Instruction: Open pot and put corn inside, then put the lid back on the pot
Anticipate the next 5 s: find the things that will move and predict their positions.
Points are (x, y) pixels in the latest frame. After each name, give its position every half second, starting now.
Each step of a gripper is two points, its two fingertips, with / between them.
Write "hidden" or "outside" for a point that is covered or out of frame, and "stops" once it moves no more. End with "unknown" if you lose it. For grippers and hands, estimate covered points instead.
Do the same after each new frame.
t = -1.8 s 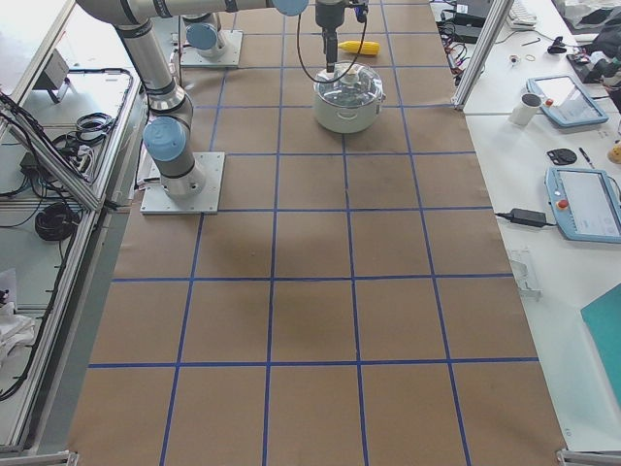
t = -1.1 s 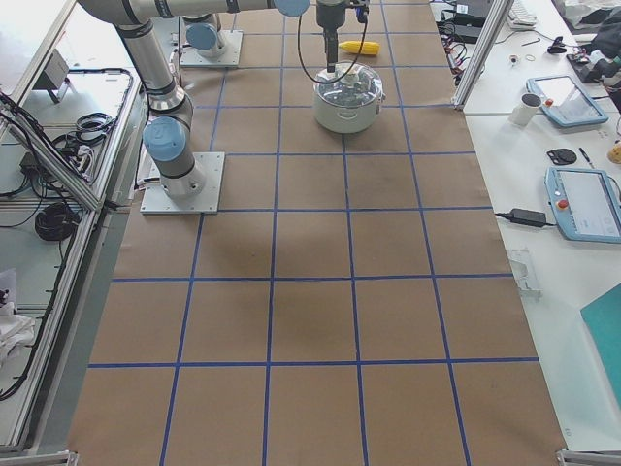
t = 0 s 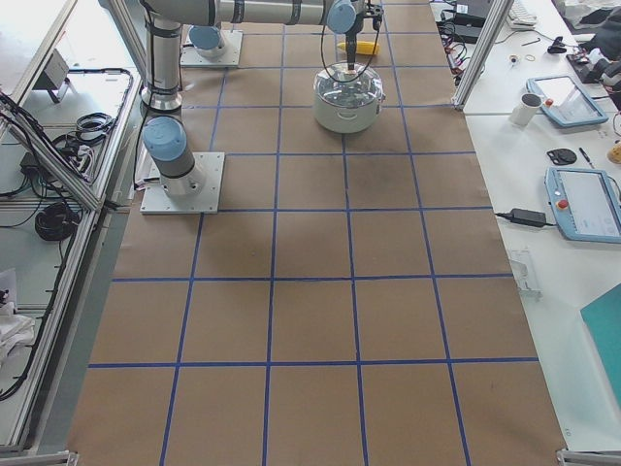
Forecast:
glass pot lid: (348, 84) (348, 84) (348, 84) (348, 83) (346, 79) (344, 75) (342, 73) (338, 80) (334, 87) stops
yellow corn cob: (359, 48) (359, 48) (359, 48) (359, 47) (359, 42) (360, 36) (360, 35) (358, 51) (356, 68) (353, 80) (349, 90)
robot's left gripper: (357, 18)/(357, 29) (359, 39)/(358, 49) (360, 47)/(359, 58) (360, 50)/(359, 57) (360, 47)/(361, 52) (357, 41)/(357, 44) (360, 36)/(361, 40) (358, 47)/(359, 50) (351, 71)/(352, 75) (352, 83)/(353, 87) (351, 87)/(352, 91)
robot's right gripper: (351, 57)/(351, 72) (351, 60)/(351, 76) (350, 68)/(350, 82) (351, 73)/(350, 85) (352, 75)/(352, 82) (352, 54)/(351, 63) (345, 65)/(344, 75) (336, 73)/(336, 83) stops

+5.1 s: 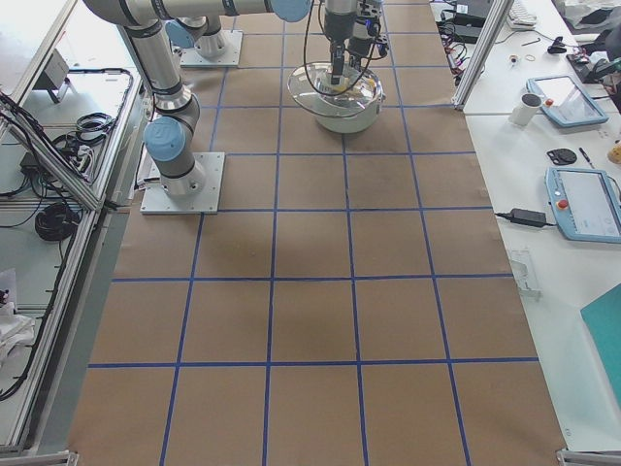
glass pot lid: (333, 89) (333, 89) (333, 89) (335, 89) (341, 87) (351, 74) (351, 77) (350, 80) stops
robot's left gripper: (350, 88)/(351, 92) (346, 90)/(347, 95) (349, 78)/(351, 88) (351, 50)/(354, 60) (353, 2)/(356, 13) outside outside stops
robot's right gripper: (335, 76)/(336, 85) (335, 76)/(336, 85) (335, 75)/(336, 85) (336, 76)/(336, 86) (344, 73)/(345, 82) (354, 65)/(354, 73) (354, 69)/(353, 78) (352, 72)/(352, 81) stops

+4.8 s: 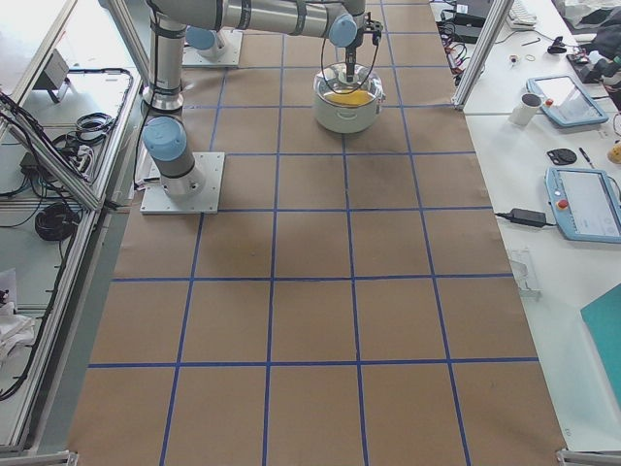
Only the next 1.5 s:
robot's right gripper: (350, 76)/(350, 84) (351, 73)/(351, 84) (343, 47)/(343, 63) (340, 41)/(340, 57)

